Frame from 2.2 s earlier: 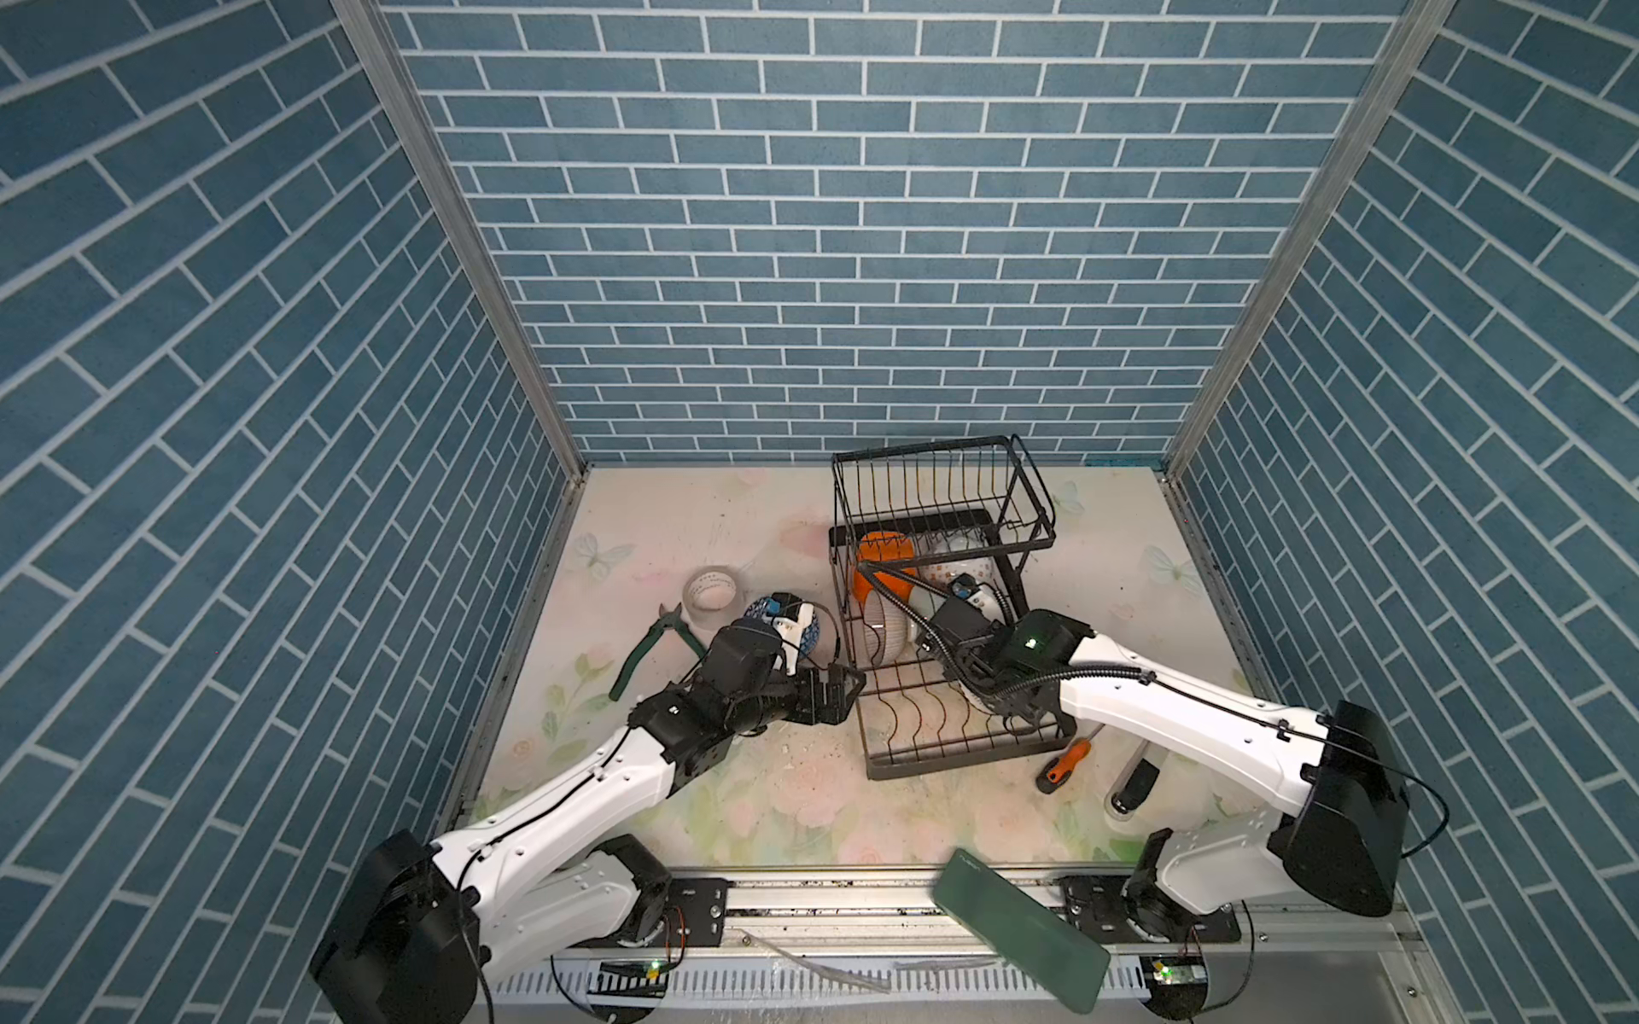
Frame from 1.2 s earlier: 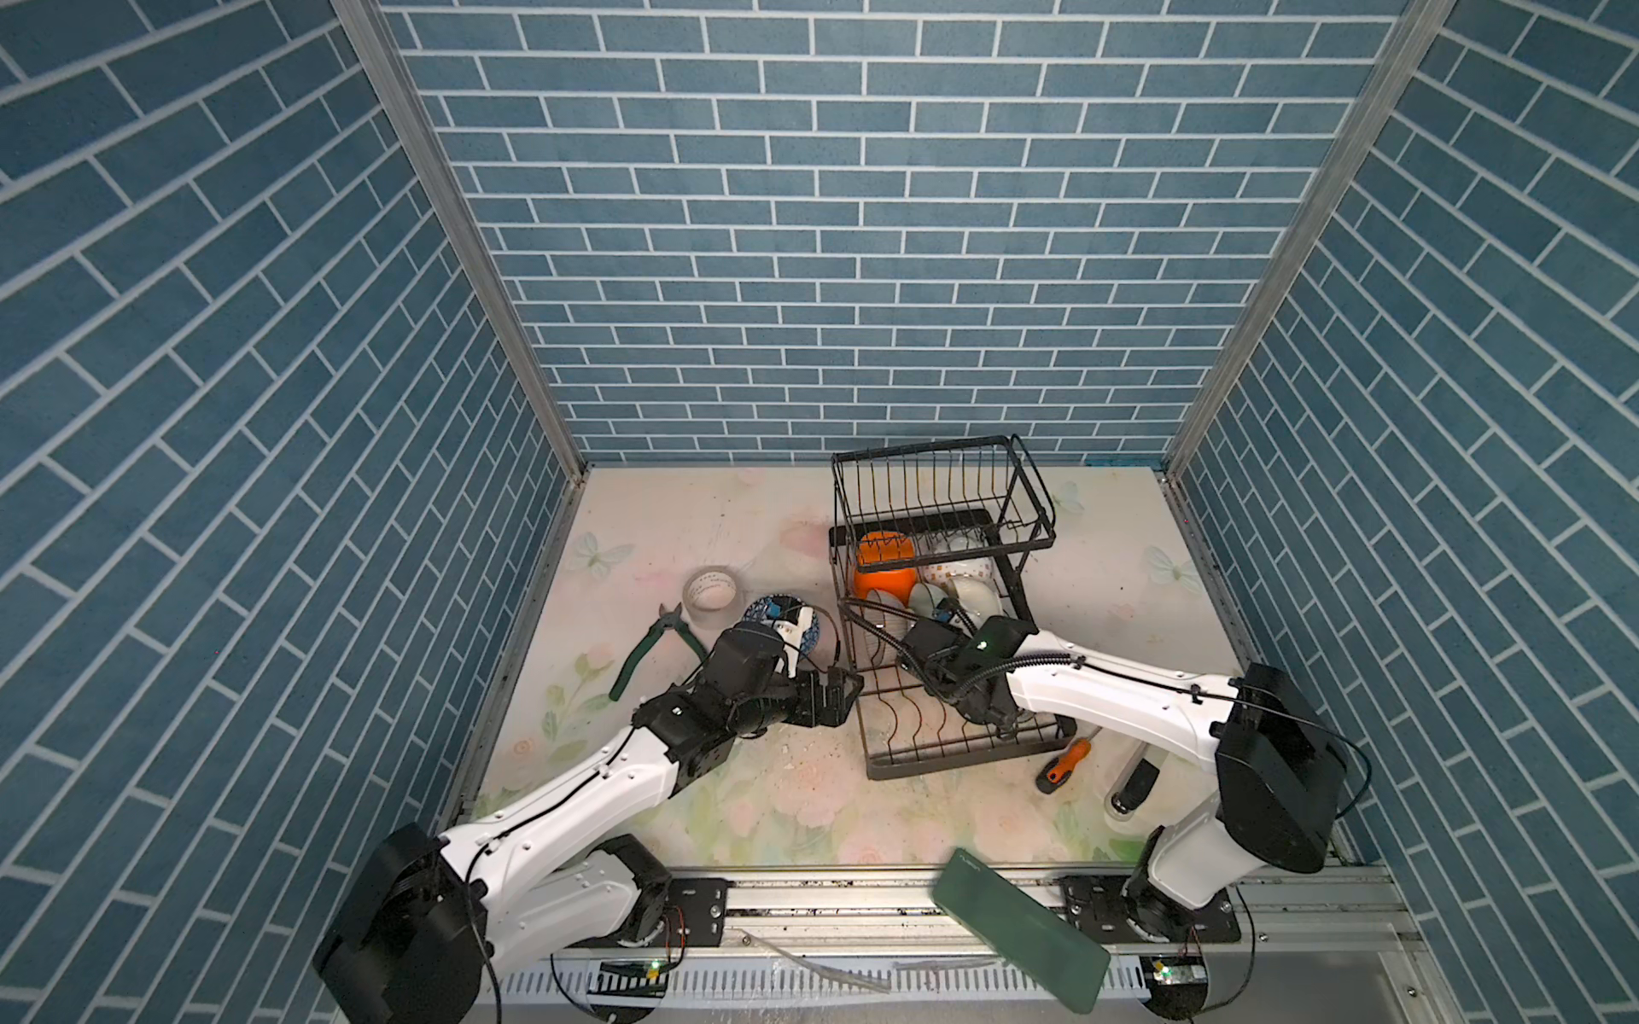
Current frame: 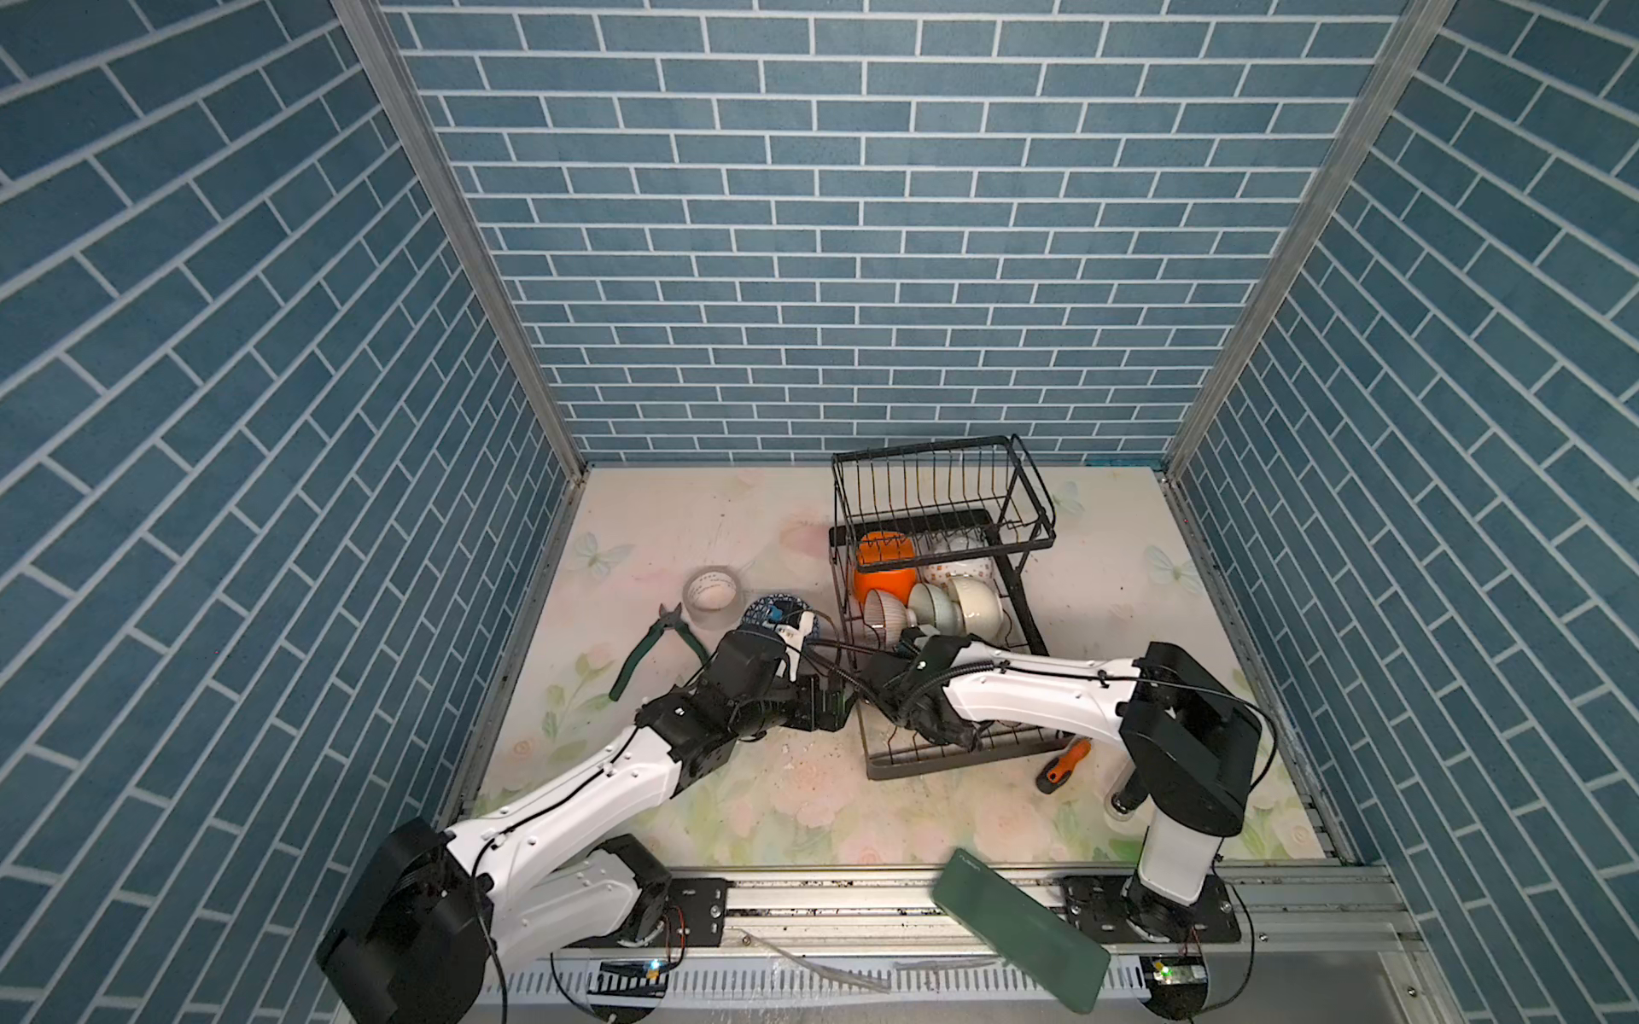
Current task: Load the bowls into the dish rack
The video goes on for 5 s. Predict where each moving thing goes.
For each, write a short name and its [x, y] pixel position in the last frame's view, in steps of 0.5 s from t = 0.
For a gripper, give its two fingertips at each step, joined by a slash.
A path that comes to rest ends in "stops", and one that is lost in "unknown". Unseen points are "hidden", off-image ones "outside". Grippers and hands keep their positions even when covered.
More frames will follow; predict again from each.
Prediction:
robot's left gripper: [806, 679]/[861, 688] [802, 681]/[858, 689] [788, 675]/[846, 682] [773, 672]/[834, 676] [757, 672]/[819, 671] [723, 661]/[789, 652] [720, 646]/[774, 638] [730, 643]/[766, 640] [734, 636]/[760, 636] stops
robot's right gripper: [1004, 653]/[1005, 651] [992, 657]/[993, 654] [986, 659]/[987, 656] [973, 668]/[982, 652] [972, 657]/[992, 632] [958, 649]/[988, 627] [944, 645]/[977, 628] [931, 648]/[964, 632] [925, 651]/[957, 635] stops

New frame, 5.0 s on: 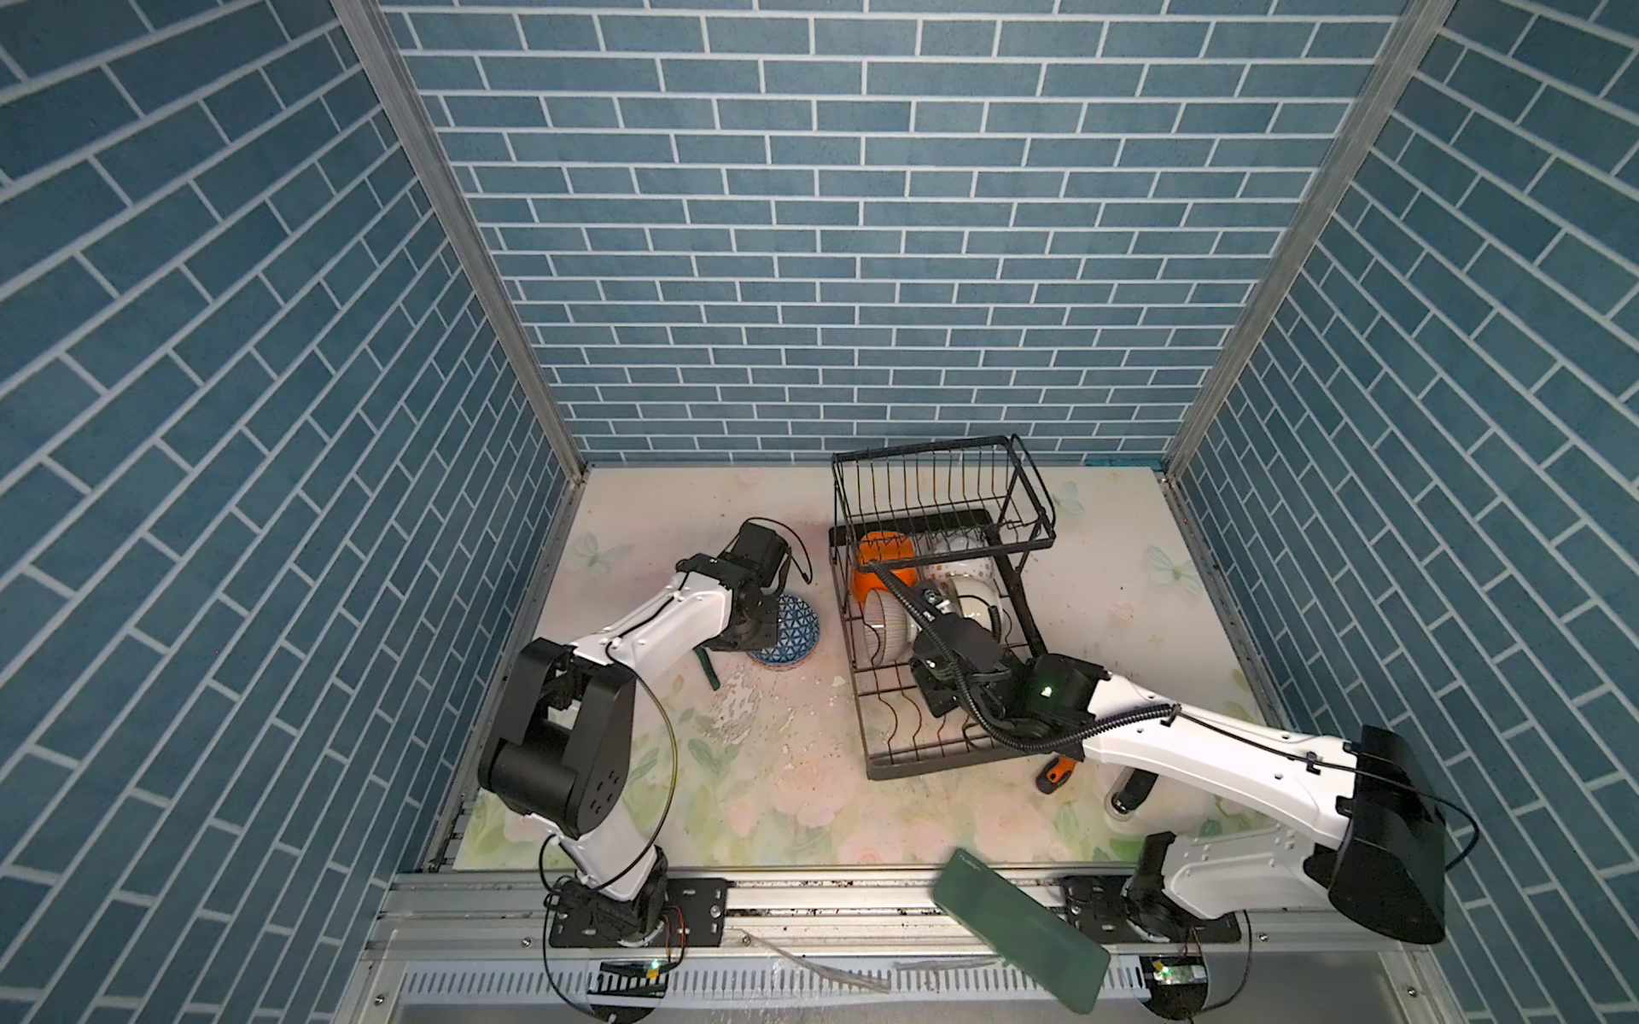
blue patterned bowl: [781, 627] [784, 630] [785, 626] [787, 627] [794, 648] [808, 669] [822, 671] [829, 674] hidden hidden hidden
robot's left gripper: [739, 638]/[750, 638] [744, 628]/[749, 628] [745, 623]/[750, 623] [750, 616]/[754, 616] [749, 652]/[753, 651] [775, 670]/[779, 669] [788, 669]/[792, 669] [785, 661]/[802, 660] [762, 644]/[825, 640] [746, 641]/[809, 636] [707, 639]/[769, 624]
robot's right gripper: [916, 656]/[947, 639] [915, 659]/[945, 642] [914, 660]/[944, 643] [906, 663]/[936, 646] [864, 650]/[894, 634] [842, 661]/[871, 645] [856, 659]/[863, 655] [861, 654]/[864, 653] [896, 654]/[899, 653] [971, 647]/[973, 645] [989, 649]/[991, 647]

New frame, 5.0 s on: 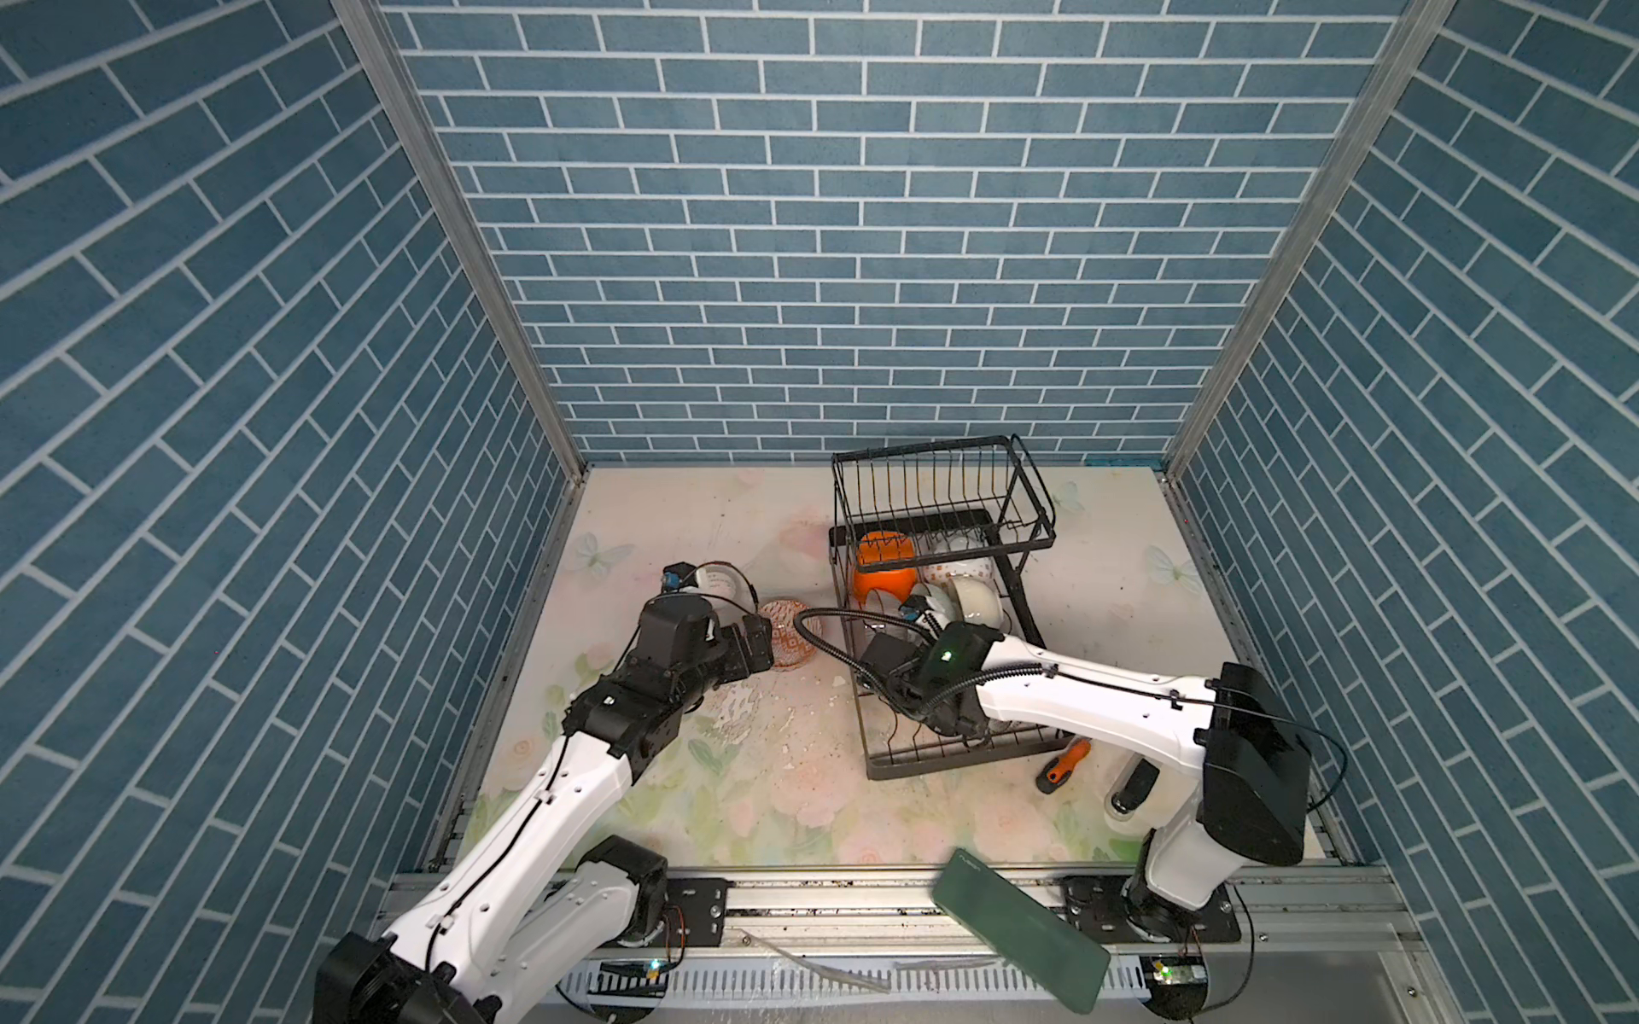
robot's right gripper: [989, 649]/[991, 647] [979, 656]/[981, 654] [970, 653]/[971, 650] [958, 658]/[959, 656] [946, 666]/[946, 663] [943, 668]/[944, 665] [941, 670]/[942, 667] [934, 682]/[938, 674] [931, 695]/[942, 675] [938, 704]/[952, 680] [936, 712]/[954, 684]

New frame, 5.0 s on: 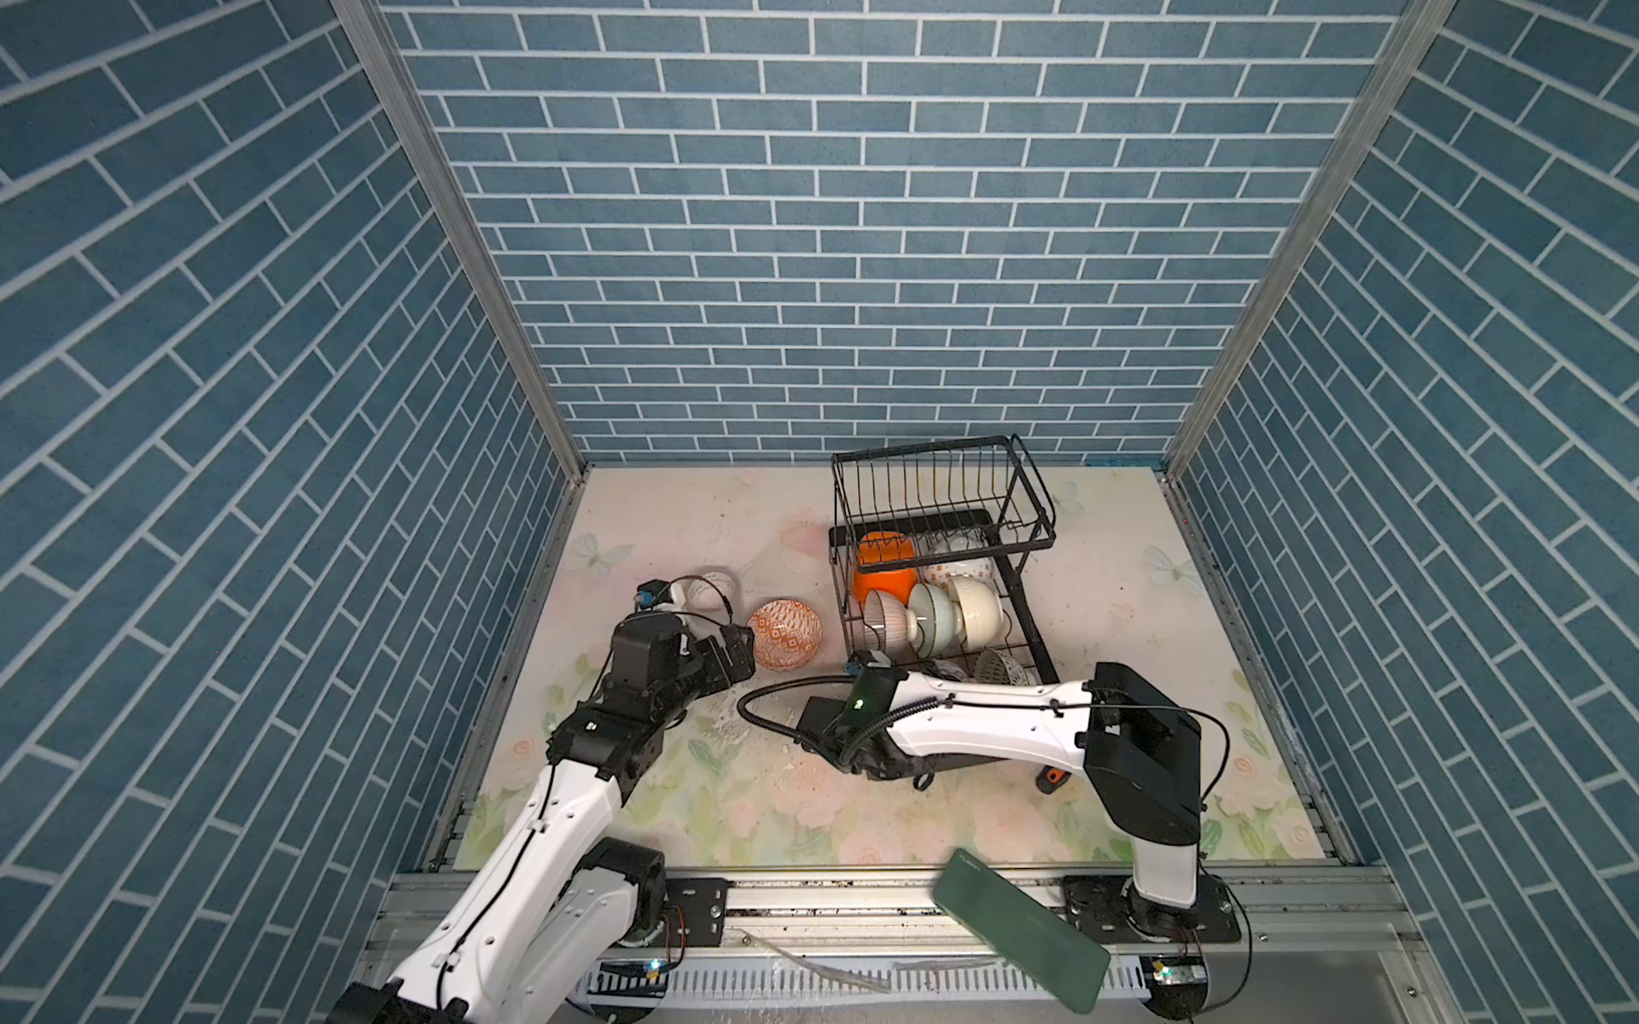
robot's left gripper: [692, 652]/[751, 632] [692, 652]/[751, 633] [692, 652]/[751, 633] [692, 655]/[750, 635] [692, 658]/[751, 638] [696, 663]/[755, 642] [711, 662]/[762, 643] [725, 660]/[769, 643] [741, 654]/[766, 644] stops
robot's right gripper: [936, 712]/[954, 684] [930, 719]/[955, 686] [929, 718]/[957, 684] [929, 708]/[960, 675] [918, 676]/[960, 650] [944, 646]/[990, 628] [932, 637]/[976, 619] [922, 643]/[964, 624] [922, 646]/[963, 628] stops

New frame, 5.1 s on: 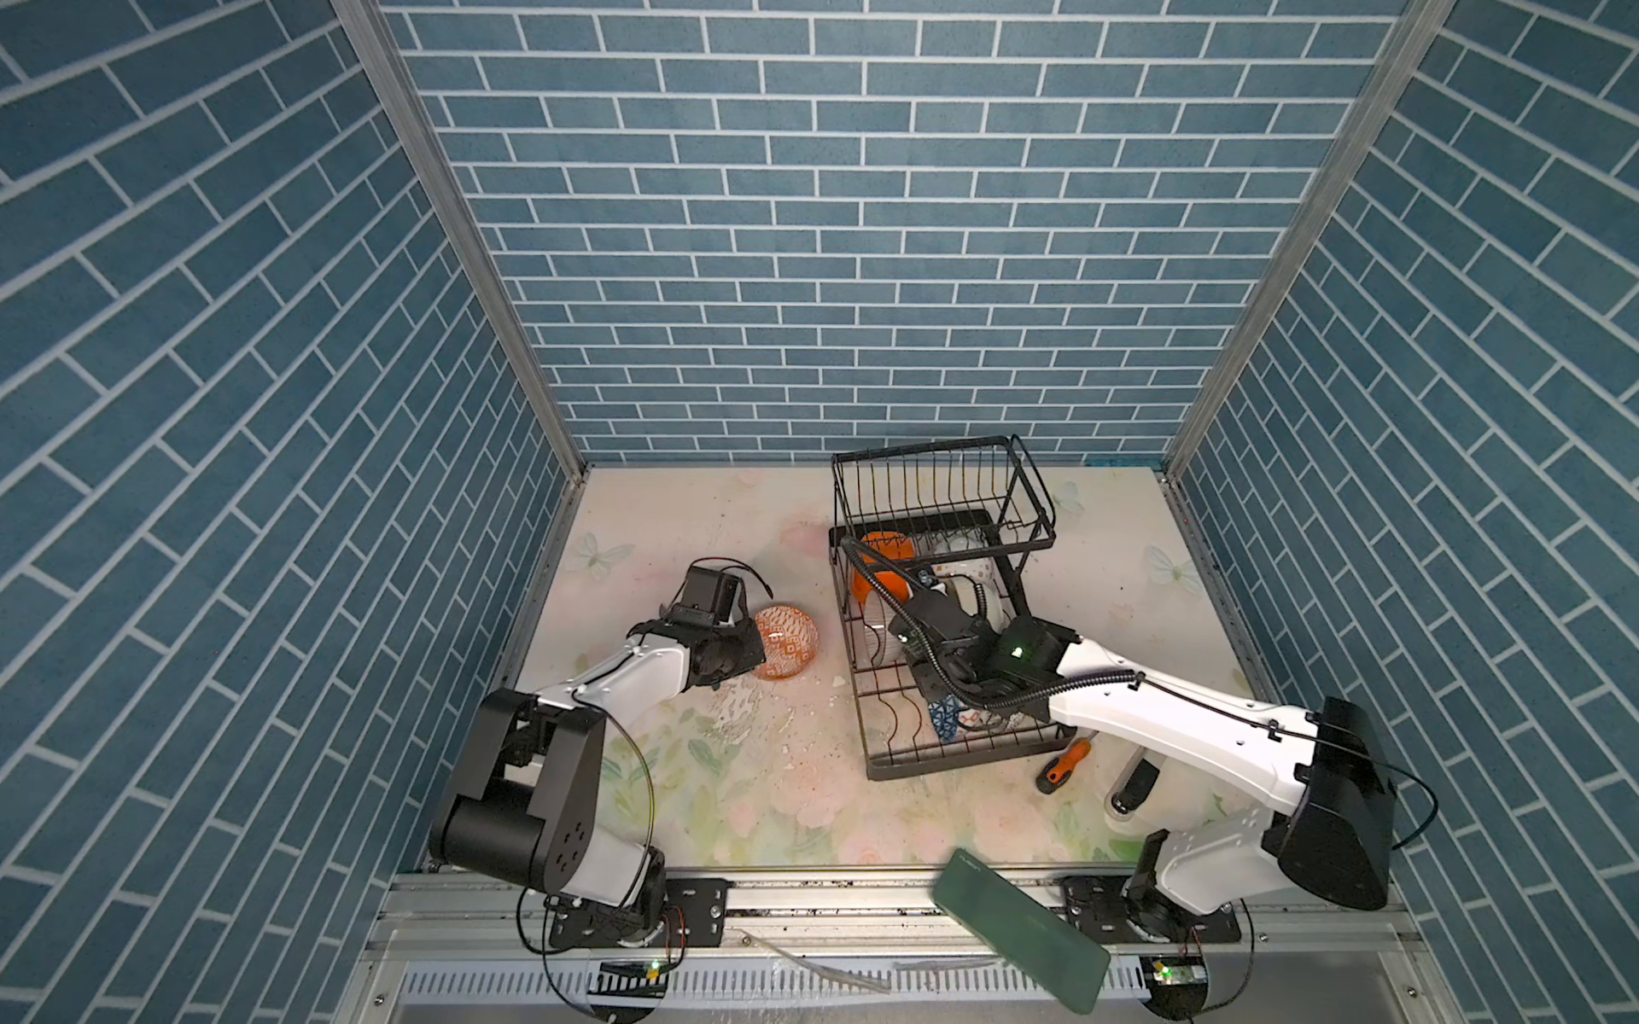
orange patterned bowl: [781, 640] [778, 641] [777, 657] [793, 676] [800, 677] [806, 678] [813, 679] [820, 682] [838, 677] [858, 668] hidden
robot's left gripper: [748, 654]/[753, 652] [744, 652]/[748, 650] [743, 669]/[748, 668] [759, 683]/[764, 682] [772, 682]/[777, 682] [776, 680]/[781, 679] [778, 678]/[783, 678] [771, 672]/[798, 668] [749, 664]/[812, 656] [739, 662]/[802, 652] [731, 663]/[794, 650]
robot's right gripper: [917, 654]/[957, 636] [905, 660]/[945, 642] [866, 657]/[903, 637] [832, 657]/[867, 636] [835, 662]/[866, 643] [841, 660]/[856, 651] [842, 654]/[846, 652] [850, 656]/[853, 654] [869, 652]/[872, 650] [922, 635]/[925, 632] [937, 650]/[940, 648]

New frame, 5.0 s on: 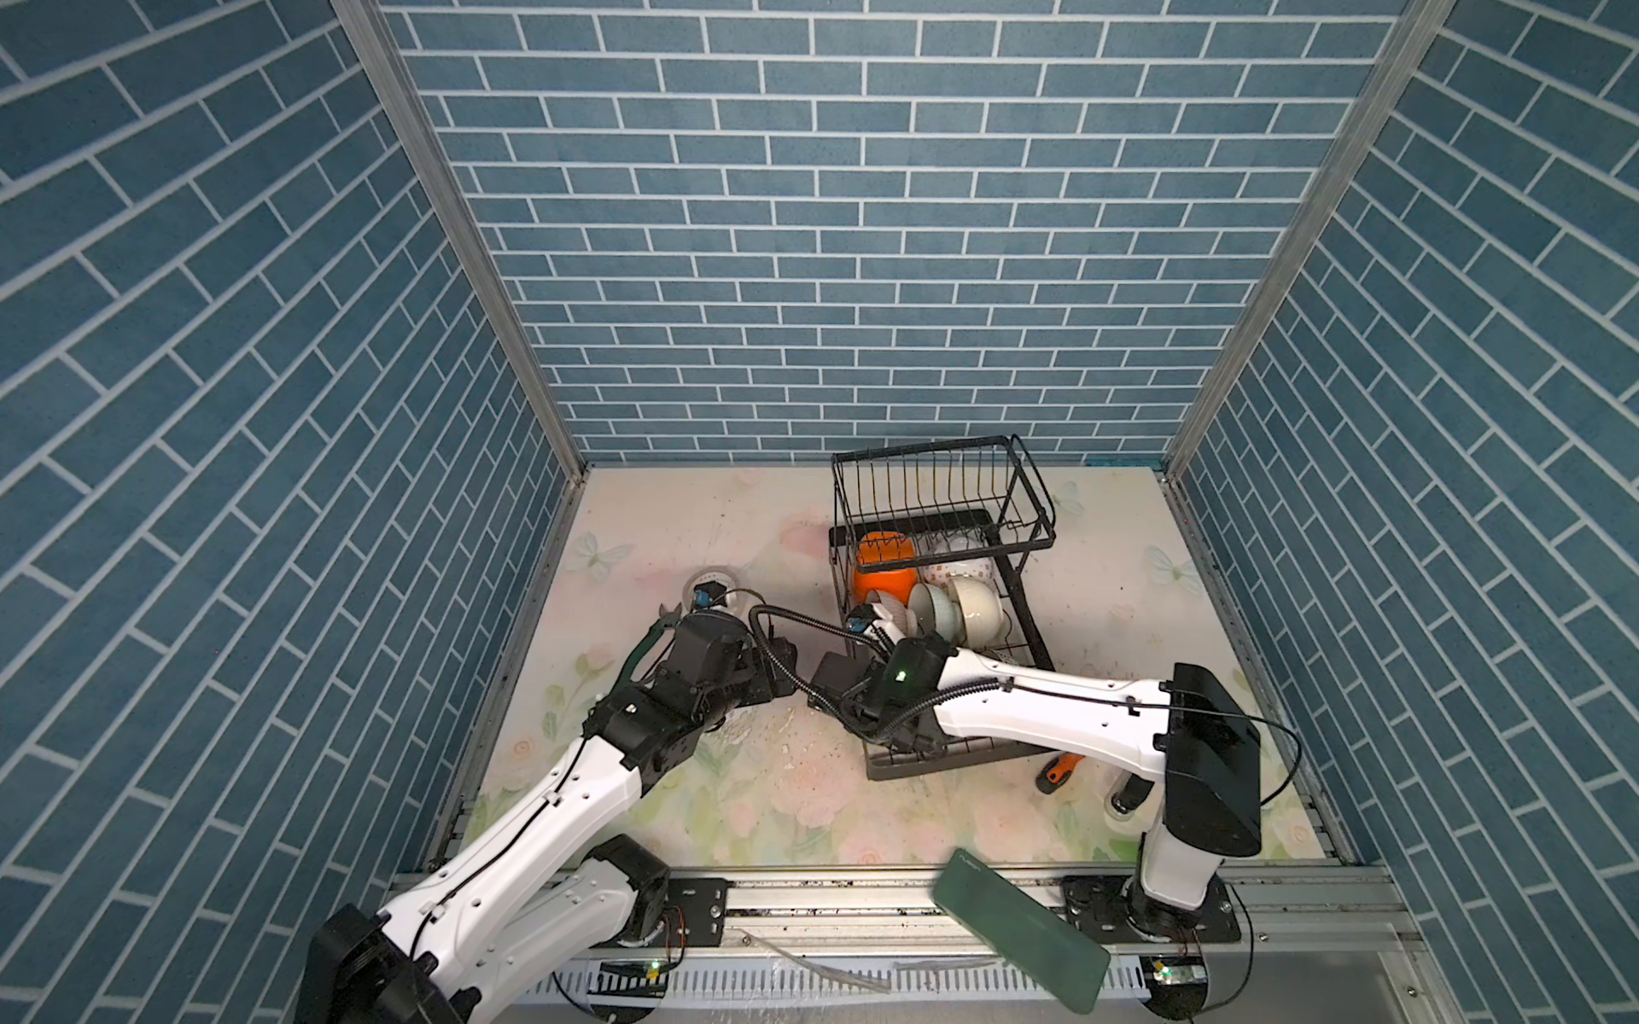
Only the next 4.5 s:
robot's left gripper: [731, 663]/[794, 650] [696, 663]/[758, 644] [690, 670]/[752, 651] [688, 671]/[751, 651] [680, 673]/[743, 656] [676, 683]/[740, 666] [681, 685]/[745, 668] [678, 682]/[741, 665] [670, 678]/[735, 660] [670, 669]/[733, 648]
robot's right gripper: [937, 650]/[940, 648] [930, 657]/[933, 654] [927, 660]/[929, 657] [922, 659]/[924, 656] [909, 665]/[910, 662] [904, 675]/[906, 671] [891, 698]/[899, 680] [881, 710]/[902, 671] [874, 710]/[902, 669] [862, 692]/[907, 654]

